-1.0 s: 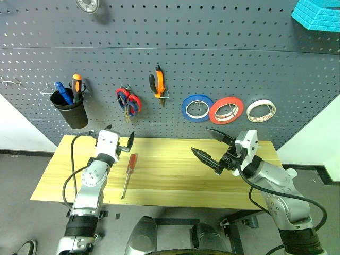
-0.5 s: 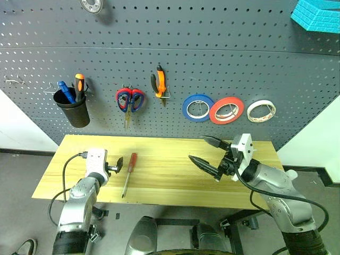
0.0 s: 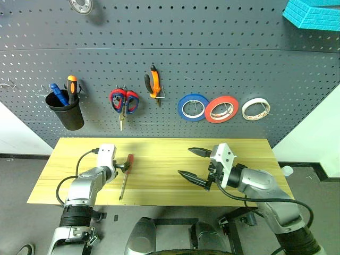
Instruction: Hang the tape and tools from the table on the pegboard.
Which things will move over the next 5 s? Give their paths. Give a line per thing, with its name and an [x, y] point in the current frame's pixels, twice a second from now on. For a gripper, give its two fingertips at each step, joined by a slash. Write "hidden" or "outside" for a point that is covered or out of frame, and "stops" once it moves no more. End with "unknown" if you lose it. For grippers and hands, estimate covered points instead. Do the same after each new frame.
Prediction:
red-handled screwdriver: [126, 173] [126, 173] [126, 173] [125, 173] [124, 173] [123, 170] [120, 159] [114, 137] [111, 95] [90, 51] [67, 54]
left gripper: [106, 165]/[129, 164] [109, 167]/[131, 167] [110, 170]/[131, 169] [112, 170]/[131, 170] [118, 170]/[128, 169] [121, 167]/[126, 167] [118, 156]/[124, 156] [111, 131]/[119, 132] [107, 88]/[118, 91] [83, 46]/[97, 50] [61, 50]/[74, 52]
right gripper: [188, 149]/[177, 171] [183, 151]/[173, 173] [186, 154]/[175, 175] [186, 153]/[175, 175] [187, 153]/[176, 175] [187, 151]/[176, 173] [186, 144]/[176, 167] [186, 134]/[174, 157] [185, 129]/[174, 153] [186, 131]/[175, 154] [187, 133]/[176, 156]

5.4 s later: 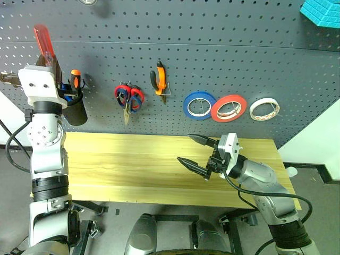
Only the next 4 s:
red-handled screwdriver: [49, 56] [56, 71] [60, 79] [73, 96] [81, 98] [88, 100] [79, 103] [74, 105] [74, 105]
left gripper: [43, 53]/[55, 54] [50, 69]/[62, 70] [49, 72]/[66, 73] [41, 67]/[79, 72] [62, 55]/[97, 64] [135, 82]/[157, 98] [156, 123]/[171, 138] [155, 144]/[171, 158] [157, 144]/[173, 157]
right gripper: [187, 135]/[176, 157] [189, 137]/[178, 158] [188, 132]/[177, 155] [188, 128]/[176, 151] [191, 119]/[178, 142] [198, 126]/[185, 149] [206, 140]/[193, 161] [201, 150]/[191, 170] [197, 152]/[188, 172]

